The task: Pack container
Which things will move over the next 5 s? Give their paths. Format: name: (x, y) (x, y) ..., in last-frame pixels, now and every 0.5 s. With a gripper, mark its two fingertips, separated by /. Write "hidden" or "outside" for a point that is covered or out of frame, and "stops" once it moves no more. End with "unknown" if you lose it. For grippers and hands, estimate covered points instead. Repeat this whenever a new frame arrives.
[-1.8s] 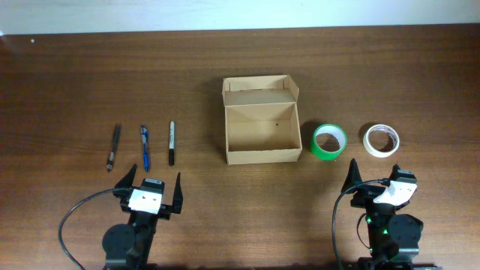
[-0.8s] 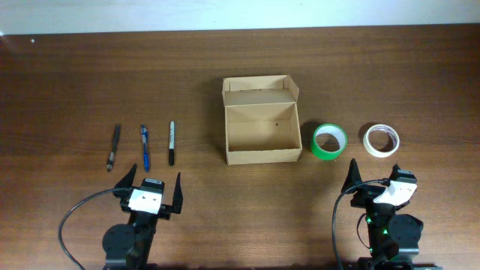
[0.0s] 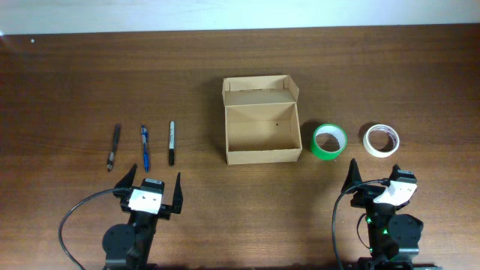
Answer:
robot's left gripper: (136, 167)/(177, 174) (136, 167)/(177, 174) (137, 165)/(178, 173) (121, 110)/(170, 124) (145, 57)/(192, 84) (124, 57)/(178, 85) (79, 29)/(151, 61) (76, 47)/(144, 71) (124, 42)/(169, 58) stops
robot's right gripper: (355, 161)/(393, 166) (355, 161)/(393, 166) (352, 161)/(390, 164) (366, 146)/(412, 144) (393, 141)/(453, 132) (387, 91)/(444, 84) (359, 75)/(404, 74) (338, 109)/(374, 111) (336, 111)/(366, 110) (316, 101)/(352, 94) (324, 156)/(361, 150)

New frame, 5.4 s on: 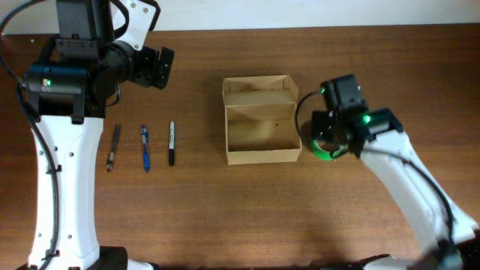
green tape roll: (329, 142) (328, 142) (328, 144) (328, 153) (327, 138) (320, 70) (269, 109) (266, 128) (271, 135) stops
robot's right gripper: (320, 125)/(347, 128) (338, 133)/(363, 140) (335, 145)/(359, 151) (336, 158)/(350, 162) (344, 157)/(344, 157) (336, 67)/(336, 67) (279, 108)/(279, 108) (282, 132)/(282, 132) (289, 129)/(290, 129) (284, 128)/(296, 125) (362, 53)/(380, 54)

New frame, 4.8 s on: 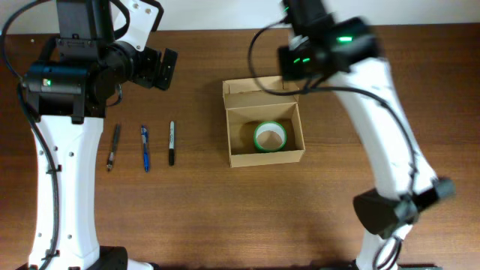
white tape roll: hidden (381, 141) (381, 141) (381, 141) (381, 141) (381, 140) (380, 138) (379, 137) (379, 137) (379, 137) (387, 123)
robot's left gripper: (128, 41)/(174, 59) (127, 40)/(173, 59) (125, 46)/(171, 66) (125, 48)/(171, 68) (126, 50)/(171, 70) stops
robot's right gripper: (292, 64)/(307, 62) (447, 76)/(466, 84) (403, 158)/(420, 165) (403, 166)/(418, 176) (391, 153)/(406, 163) (384, 155)/(398, 163) (385, 143)/(400, 151) (387, 137)/(401, 145) (384, 141)/(396, 148) (383, 144)/(393, 150) (387, 146)/(390, 148)

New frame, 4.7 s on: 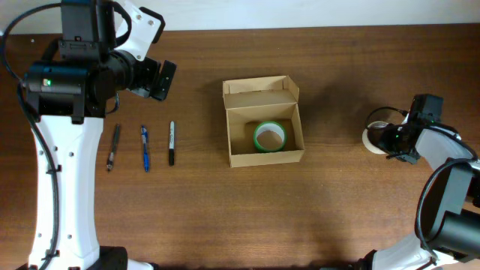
white tape roll: (379, 137) (392, 114) (405, 90) (365, 85) (284, 105) (262, 119) (257, 127) (262, 127) (267, 127) (269, 128) (271, 129)
robot's left gripper: (126, 53)/(171, 73) (126, 53)/(171, 73) (126, 50)/(171, 70) (125, 45)/(171, 66) (121, 46)/(167, 68) (122, 46)/(167, 68) (122, 46)/(167, 68) (122, 46)/(167, 68) (122, 46)/(167, 68) (122, 46)/(167, 68) (120, 42)/(166, 64)
robot's right gripper: (385, 145)/(392, 149) (388, 147)/(389, 147) (406, 127)/(406, 127) (376, 82)/(376, 82) (288, 106)/(289, 106) (274, 115)/(274, 115) (271, 122)/(271, 121) (275, 120)/(275, 120) (283, 122)/(283, 122) (277, 126)/(296, 117) (275, 115)/(296, 106)

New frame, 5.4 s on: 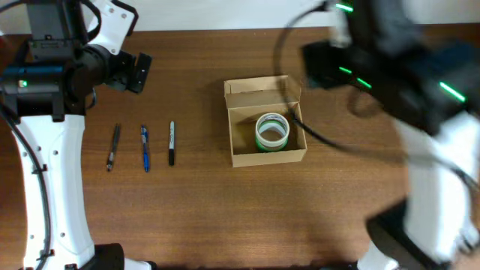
dark grey pen: (113, 147) (113, 147) (113, 147) (113, 147) (113, 147) (113, 147) (113, 147) (113, 147) (113, 147) (101, 129) hidden
robot's left gripper: (99, 44)/(147, 64) (90, 47)/(139, 65) (66, 95)/(110, 101) (57, 129)/(95, 128) (100, 134)/(127, 135) (104, 144)/(127, 144) (100, 148)/(121, 148) (104, 152)/(122, 152) (113, 151)/(114, 151) (108, 142)/(108, 142) (138, 39)/(138, 39)
robot's right gripper: (310, 57)/(359, 44) (380, 127)/(439, 125) (374, 153)/(432, 154) (368, 145)/(423, 143) (366, 145)/(422, 144) (366, 144)/(422, 144) (366, 144)/(421, 144) (366, 144)/(421, 144) (366, 144)/(421, 144) (366, 144)/(421, 144) (372, 144)/(429, 146)

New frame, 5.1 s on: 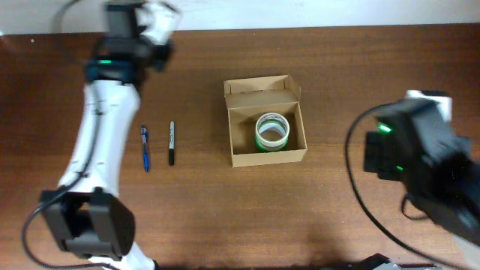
robot's left gripper: (169, 37)/(169, 37) (252, 79)/(252, 79) (275, 125)/(275, 126) (268, 143)/(268, 143) (266, 136)/(270, 154) (256, 78)/(267, 98) (126, 86)/(133, 86) (130, 136)/(150, 133) (144, 157)/(154, 155) (145, 153)/(152, 152) (145, 151)/(152, 150)
robot's right gripper: (380, 141)/(439, 146) (469, 163)/outside outside outside outside outside outside outside stops

